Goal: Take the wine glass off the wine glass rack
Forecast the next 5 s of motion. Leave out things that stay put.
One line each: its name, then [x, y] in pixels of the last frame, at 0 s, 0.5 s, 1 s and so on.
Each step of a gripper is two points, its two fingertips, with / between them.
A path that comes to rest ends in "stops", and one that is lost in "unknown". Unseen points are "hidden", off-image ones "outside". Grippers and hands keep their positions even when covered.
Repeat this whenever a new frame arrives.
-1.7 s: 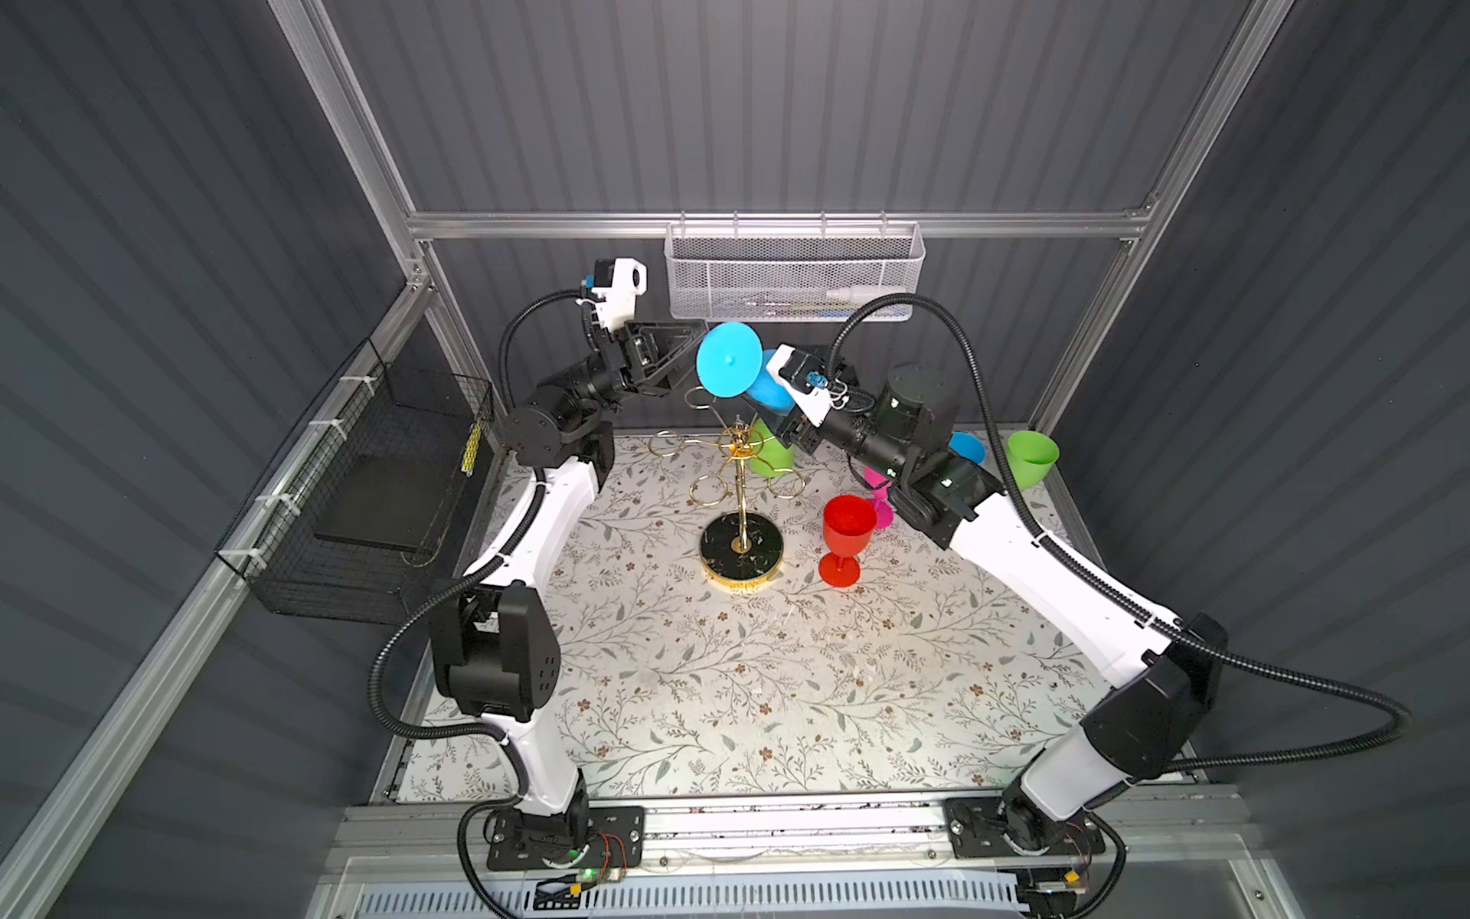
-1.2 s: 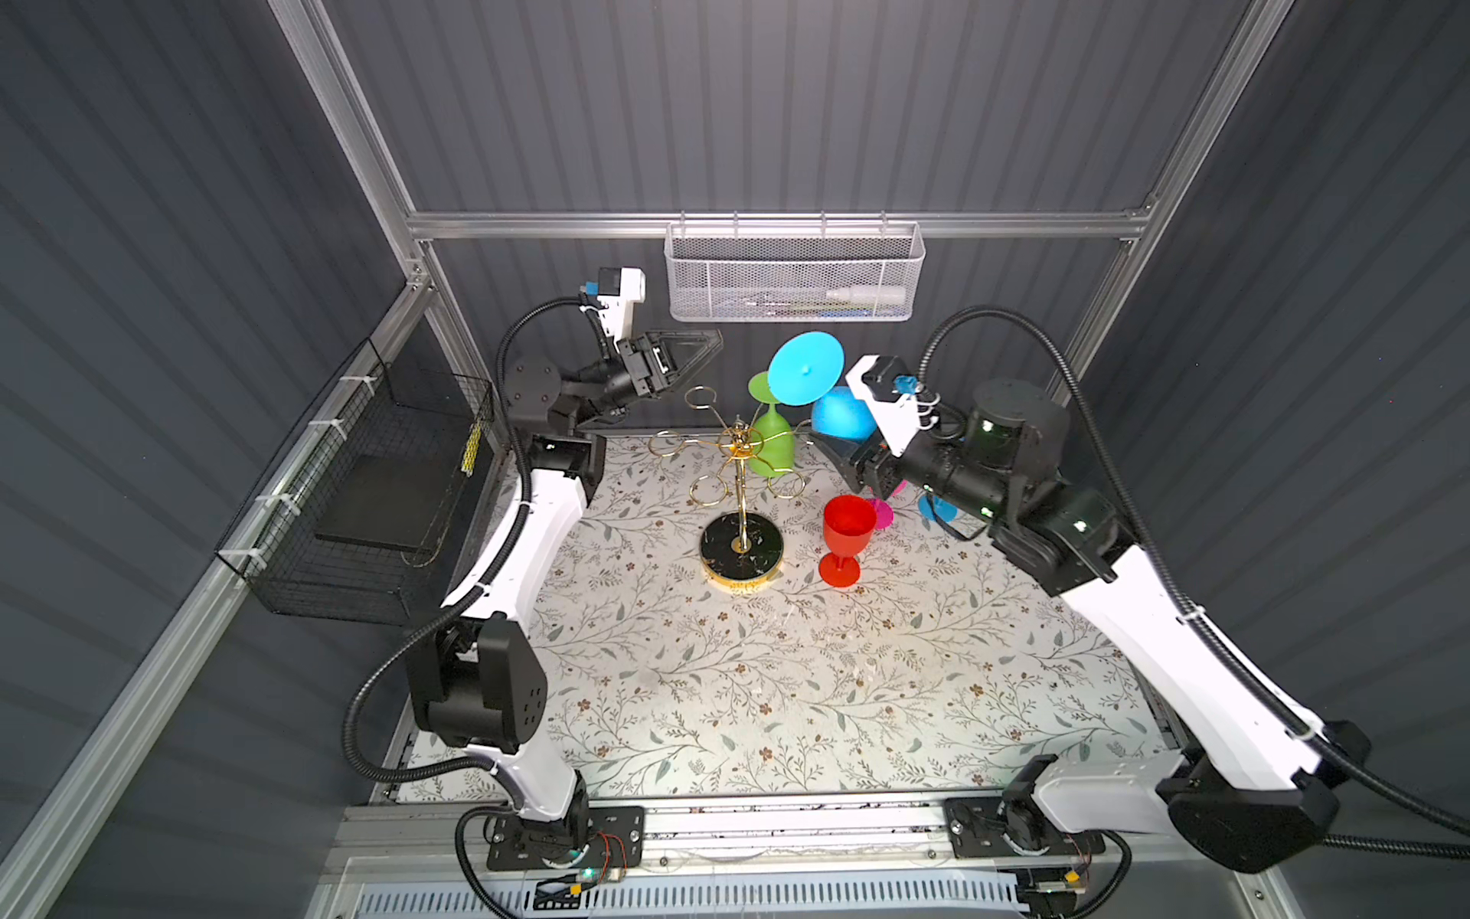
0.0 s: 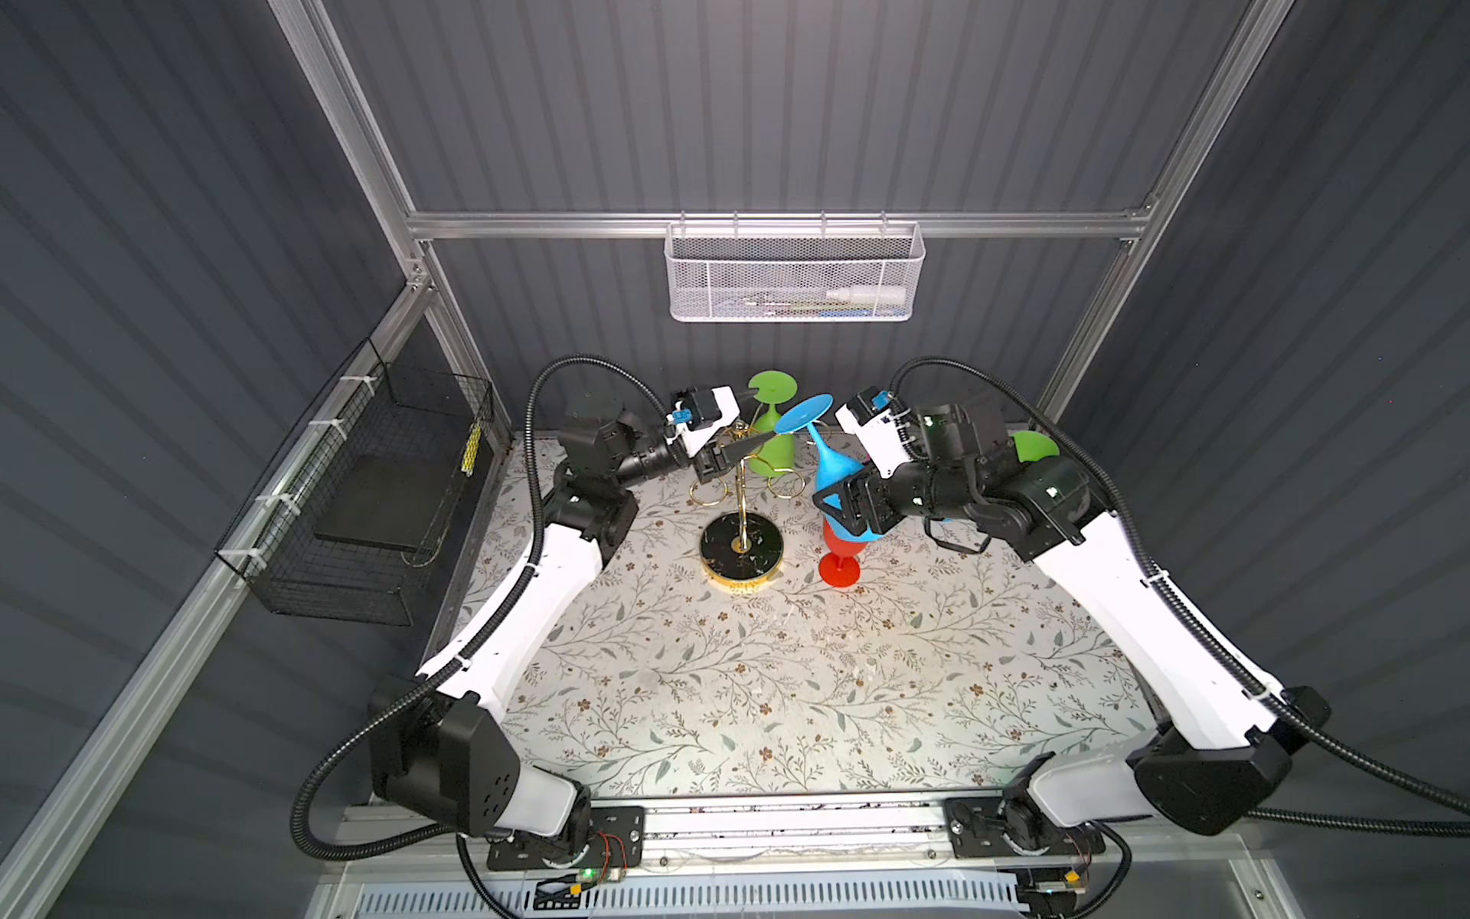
blue plastic wine glass: [836, 478] [833, 478] [831, 478] [828, 478] [826, 465] [826, 437] [837, 422] [858, 419] [878, 417] [881, 490] [871, 613]
robot's left gripper: [760, 393]/[776, 432] [784, 398]/[796, 432] [790, 402]/[797, 419] [789, 404]/[791, 408] [783, 407]/[784, 409] [768, 406]/[770, 407] [766, 401]/[768, 402] [765, 403]/[767, 404] [734, 401]/[771, 418] [615, 398]/[673, 399] [576, 413]/[635, 400]
robot's right gripper: [814, 497]/[849, 473] [804, 499]/[837, 477] [797, 496]/[830, 477] [793, 490]/[826, 473] [809, 477]/[842, 459] [860, 442]/[888, 431] [899, 450]/[923, 440] [853, 436]/[860, 434] [867, 427]/[868, 427] [935, 477]/[936, 477] [899, 601]/[900, 600]

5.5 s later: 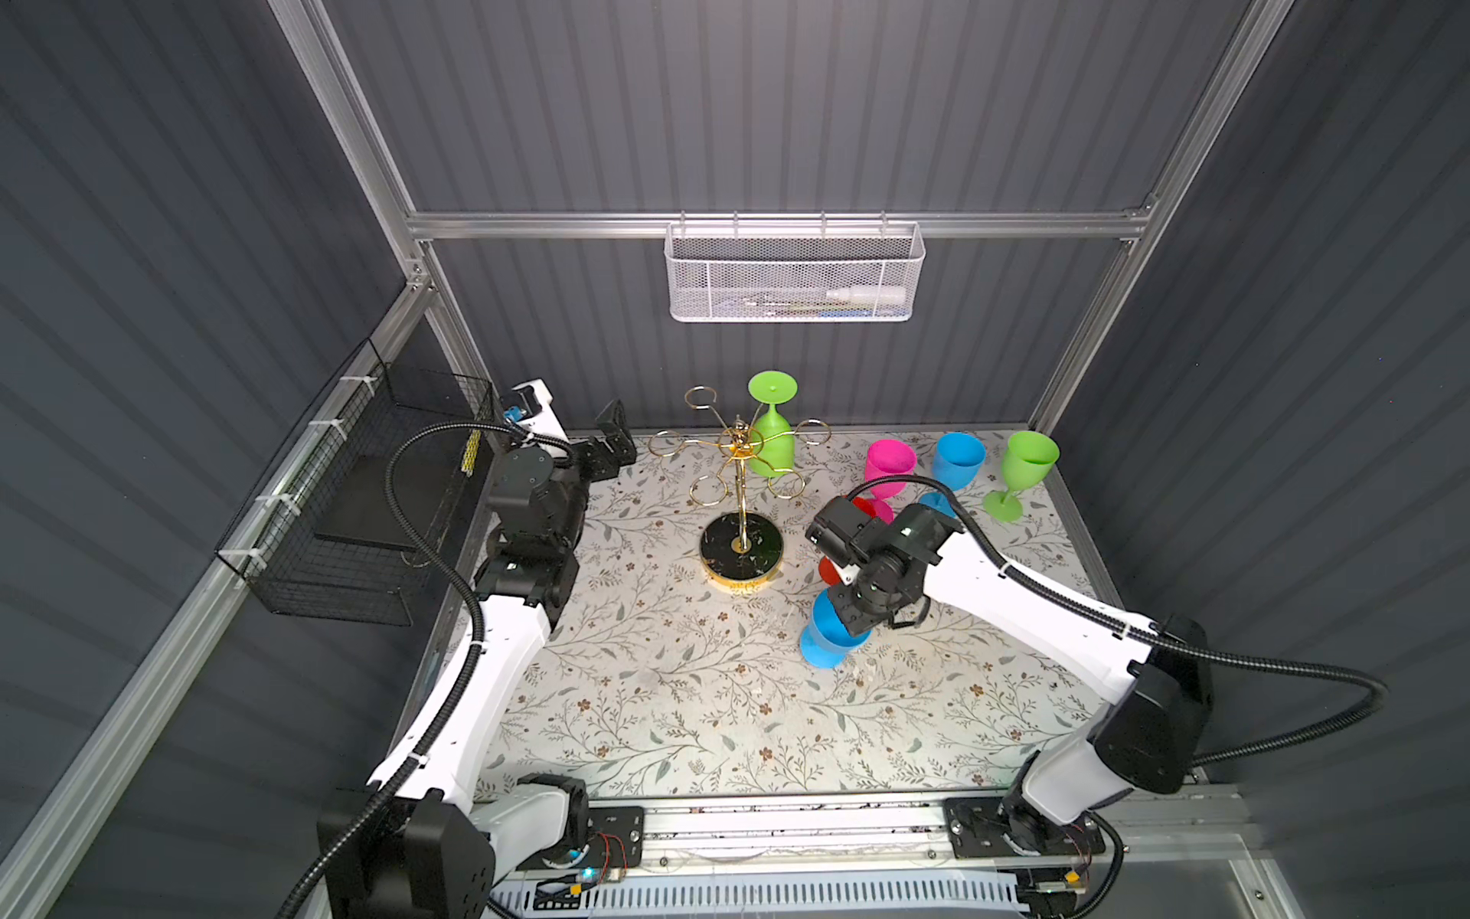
green plastic wine glass: [772, 430] [772, 430] [772, 430] [772, 430] [772, 430] [772, 430] [769, 422] [770, 397] [771, 399] [768, 405] [772, 415]
robot's left gripper: [556, 417]/[617, 402] [549, 419]/[611, 404] [544, 429]/[606, 413] [544, 434]/[607, 421] [546, 441]/[610, 430] stops
robot's right gripper: [854, 610]/[854, 610] [830, 598]/[847, 590] [879, 511]/[910, 508] [841, 403]/[863, 411] [808, 369]/[825, 378] [777, 384]/[794, 391] [784, 387]/[790, 389] [786, 378]/[786, 379] [782, 382]/[782, 382] [786, 385]/[786, 385] [787, 401]/[787, 401]

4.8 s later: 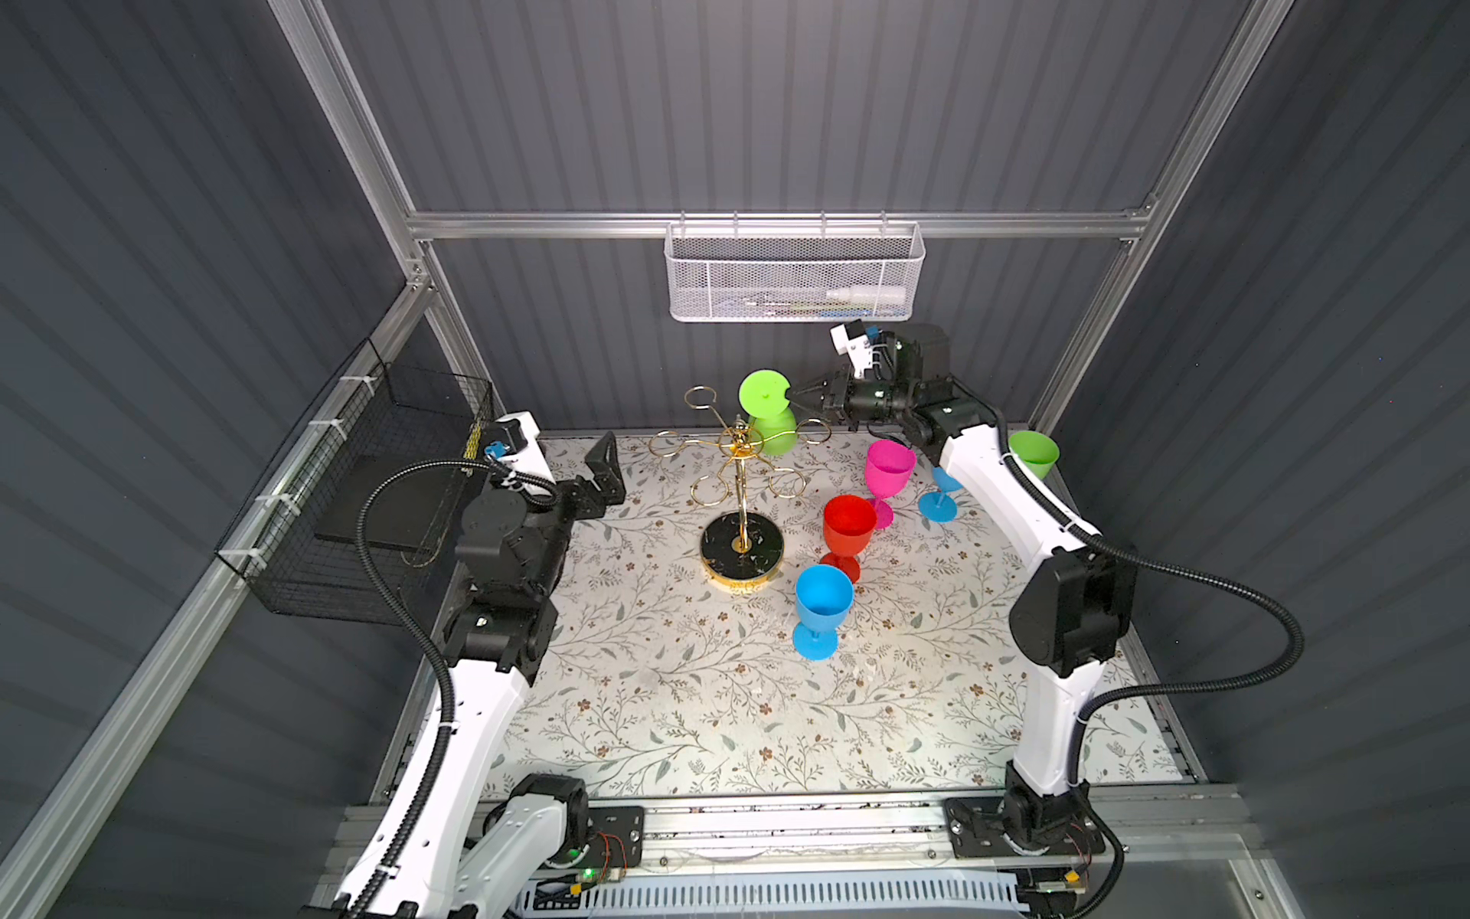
green plastic wine glass: [769, 414] [776, 418] [806, 409] [847, 383] [831, 395] [790, 402] [772, 407] [778, 412] stops
robot's left gripper: [545, 445]/[610, 436] [543, 444]/[609, 436] [560, 442]/[620, 437] [659, 397]/[687, 409] [730, 394]/[736, 408] [760, 403]/[763, 419] [762, 413]/[763, 417] [764, 409]/[764, 409] stops
robot's right gripper: [787, 393]/[787, 393] [794, 398]/[794, 399] [824, 392]/[824, 392] [871, 373]/[871, 373] [846, 403]/[846, 403] [804, 414]/[804, 414] [785, 420]/[785, 420] [781, 431]/[801, 413] [816, 471]/[863, 423] [794, 450]/[846, 393] [760, 439]/[807, 382]

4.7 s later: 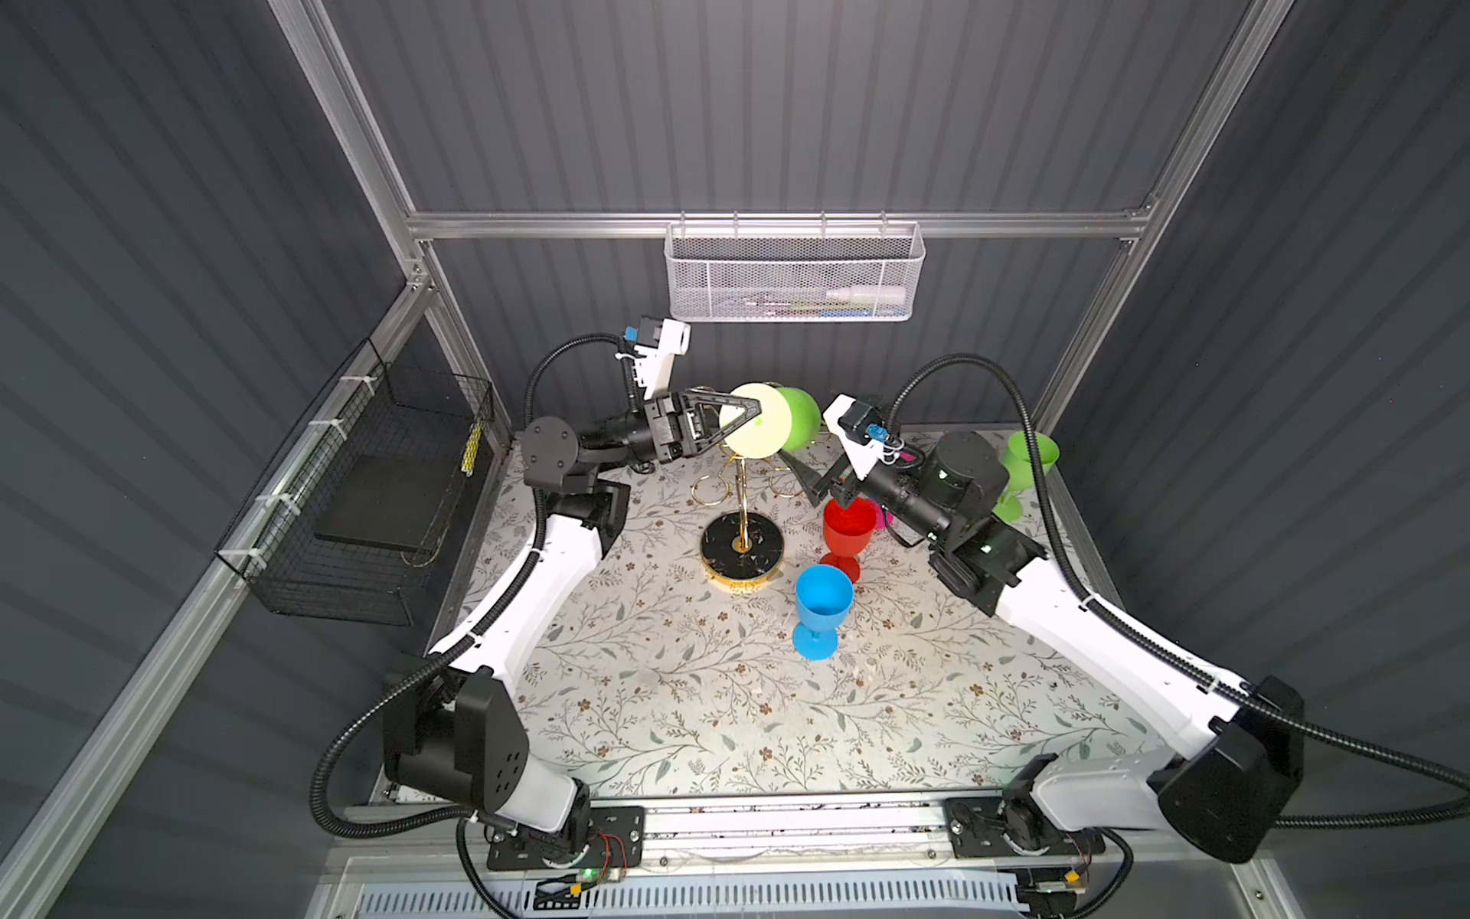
green plastic wine glass: [772, 420] [769, 419] [771, 418] [781, 416] [830, 426] [830, 470] [805, 488] [790, 498] [786, 504] [779, 491] [769, 473]
robot's left gripper: [759, 407]/[759, 407] [757, 405]/[757, 405] [756, 401]/[756, 401] [750, 395]/[742, 397] [701, 382]/[724, 400] [703, 410]/[727, 443] [726, 425]/[744, 462] [736, 432]/[750, 464] [744, 451]/[746, 455] [731, 437]/[732, 438] [694, 441]/[695, 441]
robot's right gripper: [779, 447]/[828, 391] [754, 435]/[801, 379] [752, 434]/[788, 386] [767, 442]/[802, 399] [828, 466]/[868, 428] [812, 510]/[848, 481] [786, 510]/[820, 483] [769, 524]/[802, 497] [764, 529]/[797, 504] [772, 513]/[807, 486] [875, 469]/[905, 450]

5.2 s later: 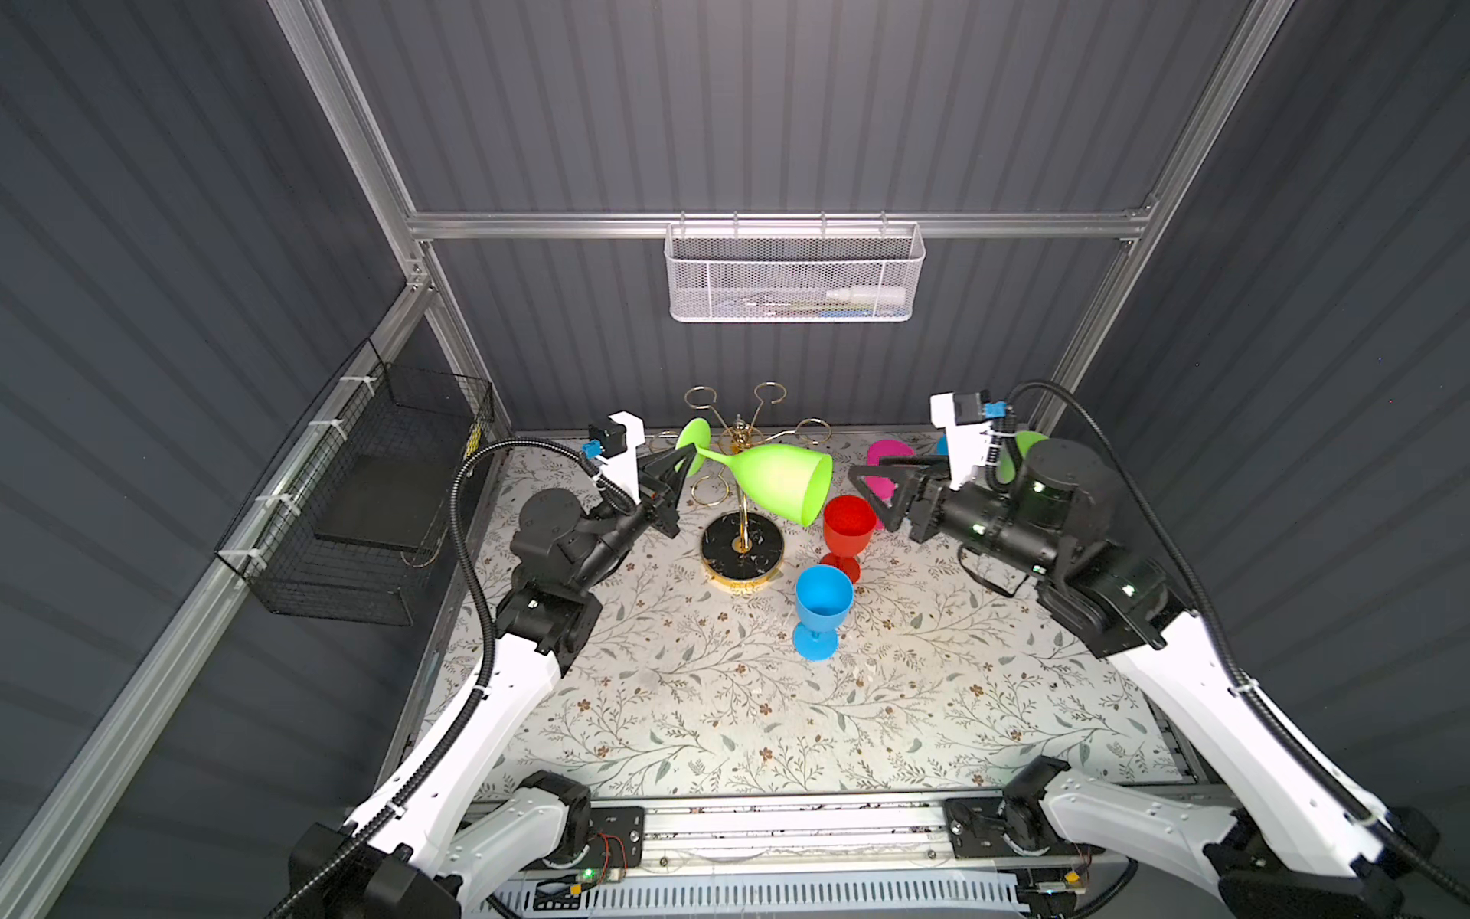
green plastic wine glass: [765, 473] [763, 476] [763, 471] [770, 534] [765, 610] [758, 639] stops
robot's left gripper: [693, 447]/[695, 448] [691, 451]/[692, 451] [647, 445]/[696, 461] [575, 499]/[640, 498] [544, 511]/[609, 500] [537, 516]/[603, 504] [533, 516]/[599, 503] [532, 516]/[599, 504] [545, 545]/[609, 534] [563, 581]/[622, 575] [575, 580]/[631, 578]
robot's right gripper: [849, 471]/[876, 461] [804, 475]/[813, 472] [808, 469]/[809, 469] [826, 495]/[826, 495] [793, 587]/[794, 587] [771, 611]/[772, 611] [759, 617]/[770, 606] [776, 580]/[813, 547] [898, 546]/[953, 534] [961, 553]/[1019, 562] [960, 554]/[1016, 560]

